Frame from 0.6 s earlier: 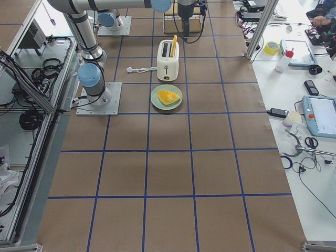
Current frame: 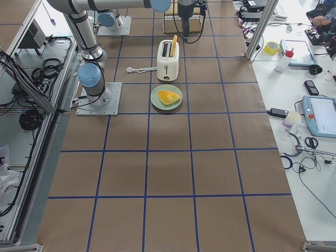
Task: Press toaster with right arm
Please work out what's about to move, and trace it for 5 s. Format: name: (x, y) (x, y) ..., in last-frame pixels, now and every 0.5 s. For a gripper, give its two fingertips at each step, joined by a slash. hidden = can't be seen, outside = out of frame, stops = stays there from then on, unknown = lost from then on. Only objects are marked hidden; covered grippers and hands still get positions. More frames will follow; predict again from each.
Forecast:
robot gripper: (185, 41)/(186, 41) (183, 40)/(184, 40) (181, 39)/(182, 39) (180, 41)/(181, 41) (177, 47)/(178, 47) (173, 55)/(175, 55) (170, 60)/(172, 60) (169, 63)/(170, 63) (167, 66)/(168, 66) (166, 69)/(167, 69) (166, 72)/(167, 72)

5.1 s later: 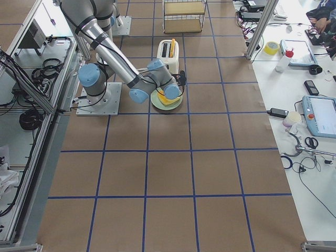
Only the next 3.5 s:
robot gripper: (166, 72)/(167, 72) (166, 72)/(168, 72) (166, 72)/(168, 72) (171, 65)/(172, 65) (175, 58)/(177, 58) (176, 46)/(177, 46) (179, 43)/(180, 43) (184, 45)/(185, 45)

